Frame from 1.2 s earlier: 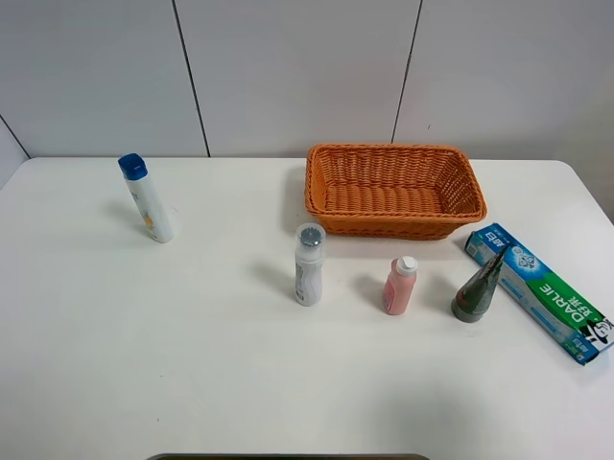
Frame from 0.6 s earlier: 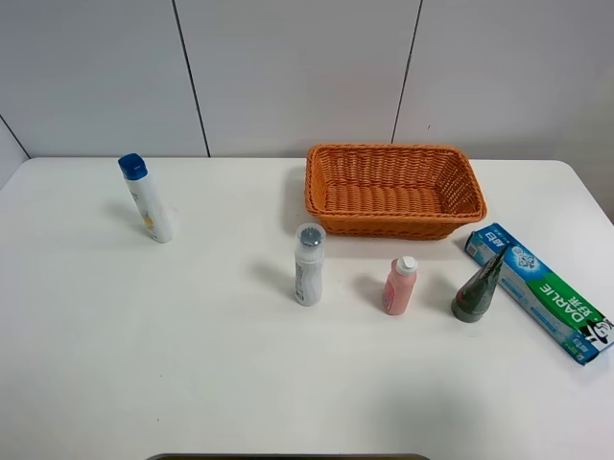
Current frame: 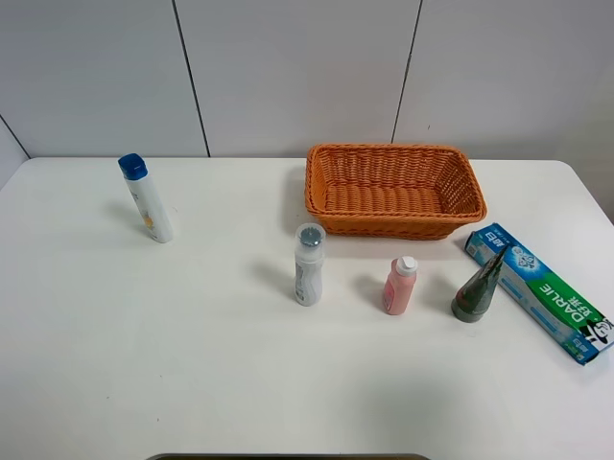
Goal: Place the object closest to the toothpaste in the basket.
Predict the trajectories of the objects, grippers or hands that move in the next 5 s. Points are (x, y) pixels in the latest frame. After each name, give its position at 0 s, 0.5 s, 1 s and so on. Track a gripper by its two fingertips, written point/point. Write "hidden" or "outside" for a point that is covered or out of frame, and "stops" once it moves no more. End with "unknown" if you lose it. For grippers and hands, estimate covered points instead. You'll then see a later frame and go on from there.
dark L'Oreal face wash tube: (479, 289) (479, 289) (479, 289) (479, 289) (478, 289) (474, 287) (474, 287) (474, 287) (474, 286) (474, 275) (475, 219)
black robot gripper: outside outside (552, 237)/(603, 259) (506, 241)/(563, 263) (464, 244)/(512, 268) (449, 266)/(496, 287) (459, 278)/(504, 295) (469, 280)/(491, 291) (471, 280)/(490, 290) (467, 271)/(485, 281) (468, 220)/(483, 229)

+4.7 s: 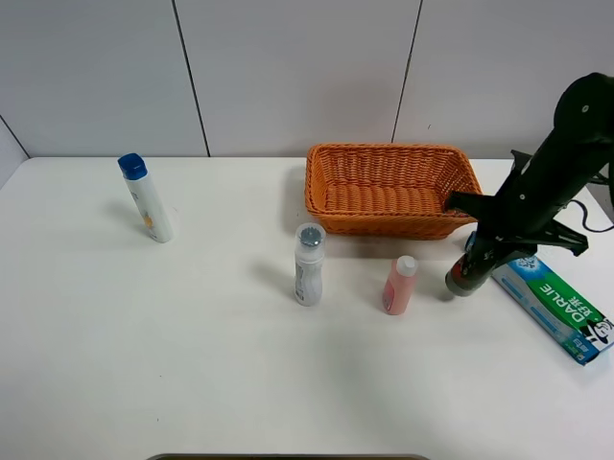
dark L'Oreal face wash tube: (473, 266) (475, 186) (462, 187) (449, 188) (445, 189) (447, 191) (448, 193) (451, 200) stops
black robot gripper: (464, 264)/(481, 273) (469, 188)/(485, 197) (454, 189)/(470, 197) (438, 190)/(454, 197) (435, 181)/(457, 191) (438, 166)/(469, 180) (446, 154)/(486, 173) (498, 188)/(555, 198) outside outside outside

